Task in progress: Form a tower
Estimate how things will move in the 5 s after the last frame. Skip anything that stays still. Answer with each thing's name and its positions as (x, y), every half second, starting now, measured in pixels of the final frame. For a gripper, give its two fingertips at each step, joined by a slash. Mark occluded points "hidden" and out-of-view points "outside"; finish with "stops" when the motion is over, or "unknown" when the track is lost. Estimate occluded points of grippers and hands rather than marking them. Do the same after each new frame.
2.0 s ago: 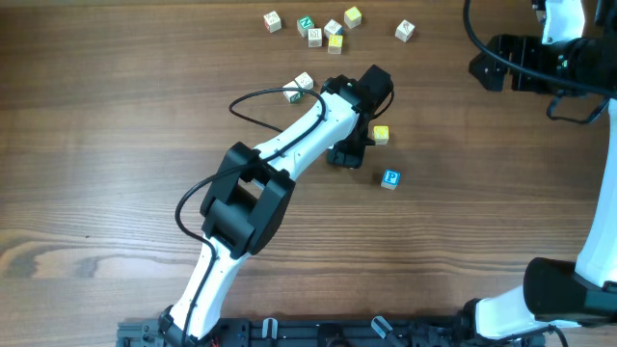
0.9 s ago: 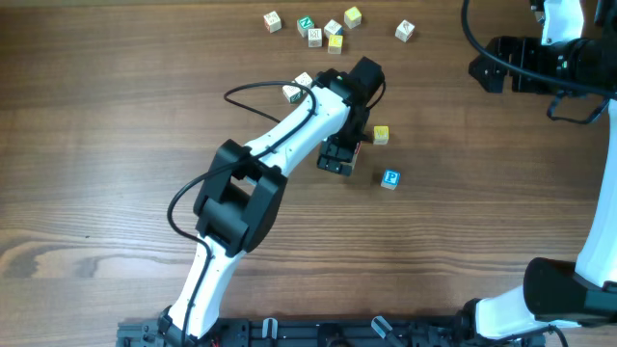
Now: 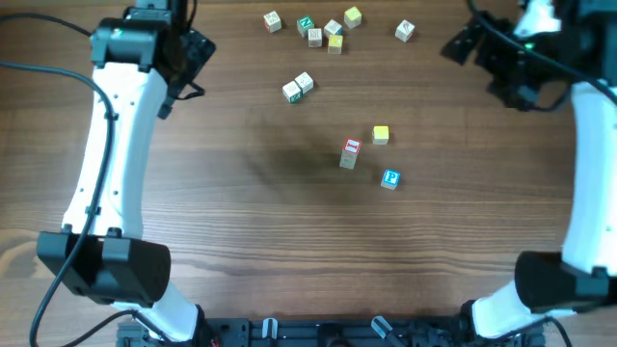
robot's left gripper: (164, 99)/(197, 56) (120, 104)/(153, 61) stops
robot's right gripper: (443, 52)/(487, 85) (420, 140)/(420, 140) (383, 148)/(383, 148) (375, 152)/(375, 152) (374, 148)/(375, 148) (368, 151)/(368, 151) (364, 148)/(364, 148) (364, 146)/(364, 146) (363, 145)/(363, 145) (368, 144)/(368, 145) (387, 107)/(387, 107)

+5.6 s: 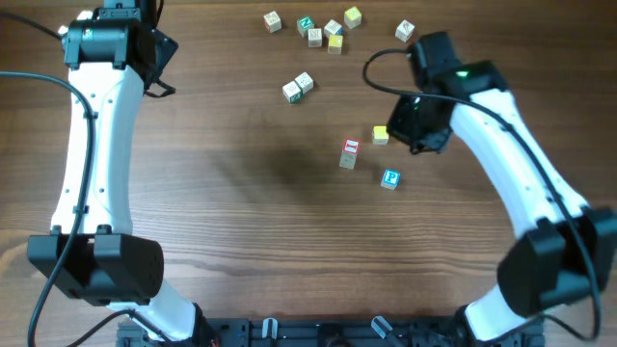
blue P block: (390, 179) (390, 179) (390, 179) (390, 179) (390, 179) (390, 179) (390, 179) (390, 179) (390, 179) (390, 179) (381, 167)
robot's right gripper: (402, 140)/(402, 140) (385, 160)/(385, 160) (370, 161)/(371, 162) (367, 166)/(368, 166) (362, 162)/(362, 162) (359, 162)/(359, 162) (359, 162)/(359, 162) (359, 162)/(360, 163) (394, 140)/(413, 158) (384, 167)/(408, 183) (390, 172)/(399, 175)

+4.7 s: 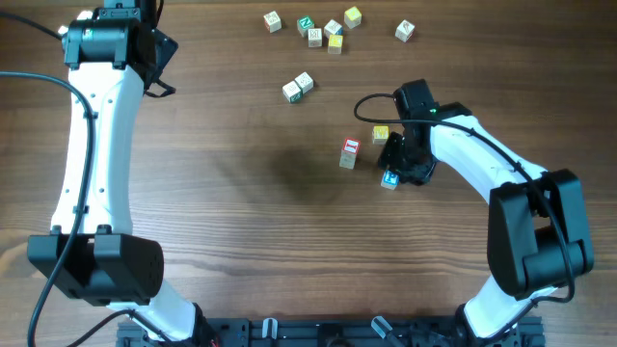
blue P block: (390, 179) (375, 159) (359, 138) (349, 136) (348, 142) stops
robot's right gripper: (384, 167)/(404, 176) (387, 178)/(397, 182) (379, 119)/(390, 122) (352, 125)/(362, 128) (346, 130)/(356, 134) stops

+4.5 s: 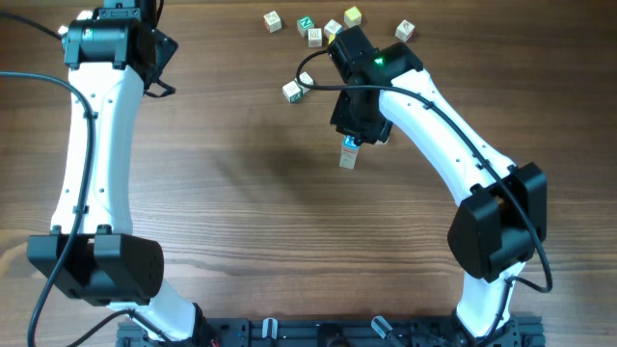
robot's right gripper: (349, 131)/(360, 135) (348, 131)/(361, 136) (346, 130)/(363, 136) (336, 128)/(371, 148) (343, 132)/(361, 144) (344, 134)/(358, 143) stops

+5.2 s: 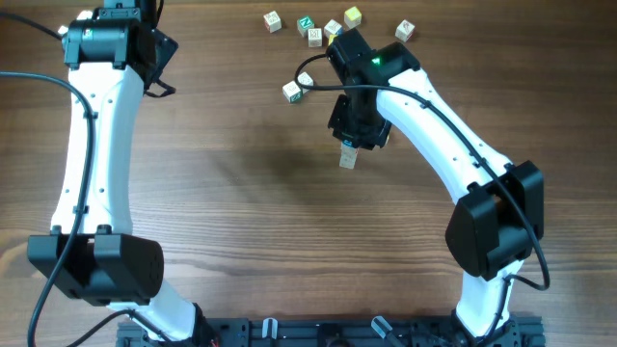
robot's right gripper: (345, 139)/(358, 143) (346, 138)/(359, 142) (346, 139)/(359, 142) (347, 139)/(359, 142) (346, 139)/(359, 142) (343, 138)/(359, 142) (332, 134)/(369, 144) (327, 131)/(373, 145) (329, 136)/(373, 152) (327, 133)/(371, 148) (330, 141)/(368, 149)

